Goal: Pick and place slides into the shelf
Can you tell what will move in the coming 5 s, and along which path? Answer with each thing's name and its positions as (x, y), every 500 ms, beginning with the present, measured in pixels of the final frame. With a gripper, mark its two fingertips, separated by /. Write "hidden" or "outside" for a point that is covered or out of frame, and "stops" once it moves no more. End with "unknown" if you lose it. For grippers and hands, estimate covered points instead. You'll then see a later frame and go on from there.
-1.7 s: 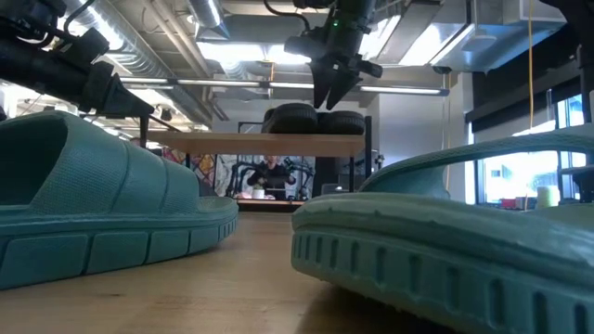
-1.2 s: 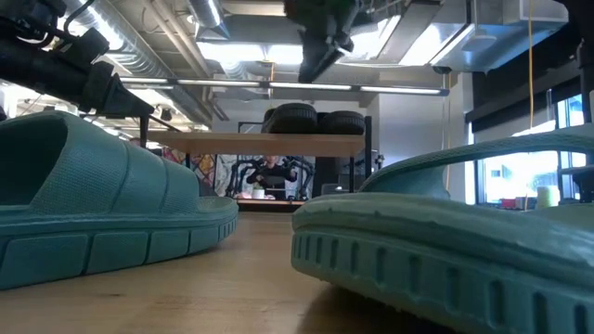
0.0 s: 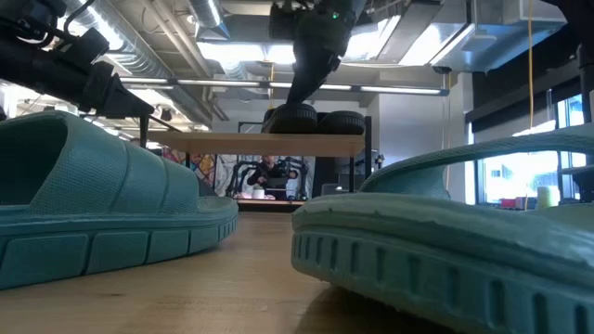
robot's left gripper: (148, 113)/(153, 113) (148, 113)/(153, 113) (148, 113)/(153, 112) (148, 113)/(153, 112) (148, 113)/(153, 112) (149, 113)/(154, 111) (158, 101)/(159, 96) (158, 35)/(149, 22) (189, 21)/(182, 13) (204, 51)/(199, 58) (186, 125)/(179, 140)
robot's right gripper: (288, 107)/(288, 110) (278, 111)/(279, 113) (265, 105)/(267, 107) (281, 63)/(281, 68) (323, 62)/(319, 69) (370, 86)/(365, 91) (401, 125)/(396, 129) (444, 126)/(437, 131) (451, 119)/(443, 124) (452, 122)/(444, 126) (454, 132)/(447, 136)

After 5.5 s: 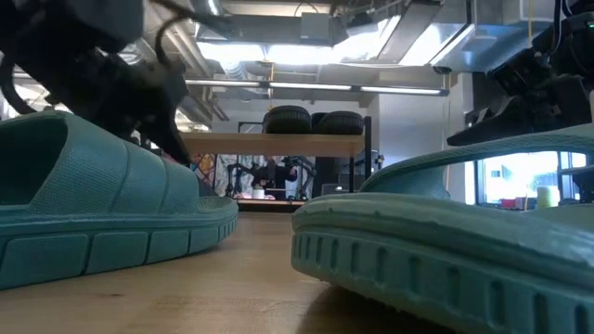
black slide sandal: (153, 193) (155, 193) (160, 126) (210, 56) (218, 69) (232, 82) (235, 110) (242, 119) stops
robot's left gripper: (189, 165)/(180, 185) (185, 180)/(185, 182) (198, 123)/(197, 123) (220, 53)/(220, 53) (216, 55)/(216, 55) (233, 80)/(233, 80) (238, 114)/(238, 114) (244, 119)/(244, 120) (244, 120)/(244, 120) (245, 118)/(245, 118) (244, 115)/(244, 115)
robot's right gripper: (456, 140)/(448, 143) (459, 151)/(452, 153) (461, 153)/(453, 155) (461, 154)/(453, 156) (461, 156)/(454, 157) (461, 156)/(454, 157) (461, 155)/(454, 157) (463, 161)/(455, 162) stops

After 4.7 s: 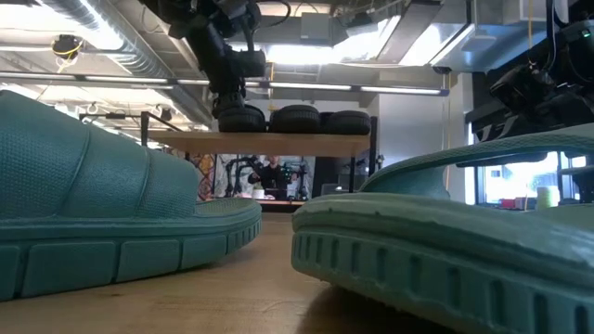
robot's left gripper: (245, 117)/(245, 117) (245, 114)/(245, 114) (245, 113)/(245, 113) (245, 114)/(245, 114) (246, 110)/(247, 115) (249, 110)/(250, 120) (253, 85)/(255, 94) (200, 86)/(203, 89) (197, 121)/(201, 124) (204, 130)/(208, 133) (215, 128)/(218, 132)

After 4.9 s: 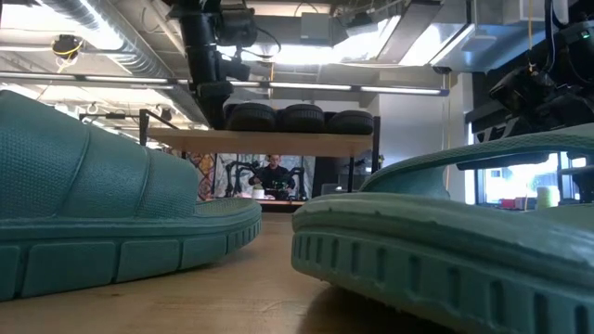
robot's left gripper: (215, 128)/(218, 132) (207, 119)/(210, 123) (204, 61)/(202, 62) (148, 44)/(143, 49) (72, 113)/(68, 125) (57, 148)/(50, 163) (45, 164)/(38, 180) (61, 170)/(56, 186) (68, 173)/(64, 188) (74, 173)/(71, 186) (73, 178)/(73, 179)
robot's right gripper: (466, 165)/(458, 166) (466, 165)/(458, 167) (466, 165)/(458, 167) (466, 165)/(458, 167) (459, 160)/(452, 160) (454, 151)/(447, 151) stops

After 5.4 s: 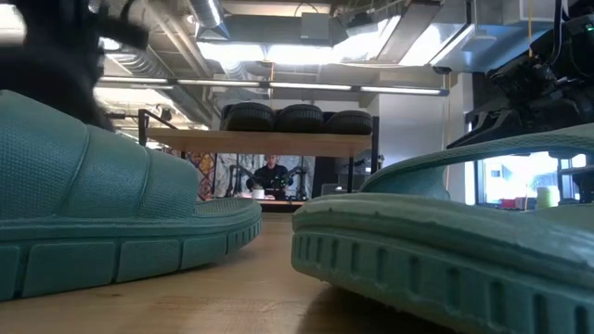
black slide sandal: (45, 100) (186, 35) (191, 57) (197, 91) (203, 109) (205, 110) (207, 111) (207, 114) (206, 117) stops
robot's left gripper: (93, 124)/(93, 124) (196, 23)/(196, 23) (196, 58)/(196, 58) (205, 95)/(205, 95) (217, 109)/(217, 109) (222, 111)/(222, 111) (223, 115)/(223, 115) (224, 115)/(223, 118) (224, 109)/(221, 118) (224, 108)/(221, 118) (220, 99)/(216, 109)

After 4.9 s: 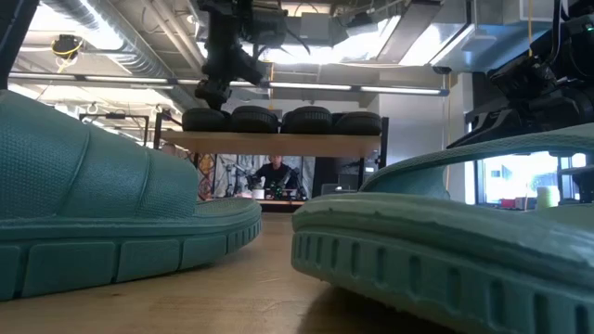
robot's left gripper: (220, 103)/(216, 113) (232, 82)/(233, 81) (223, 85)/(226, 86) (200, 115)/(201, 118) (200, 116)/(200, 118) (200, 117)/(199, 117) (200, 117)/(197, 117) (202, 117)/(196, 117) (209, 116)/(205, 117) (208, 116)/(206, 117) (202, 115)/(202, 115)

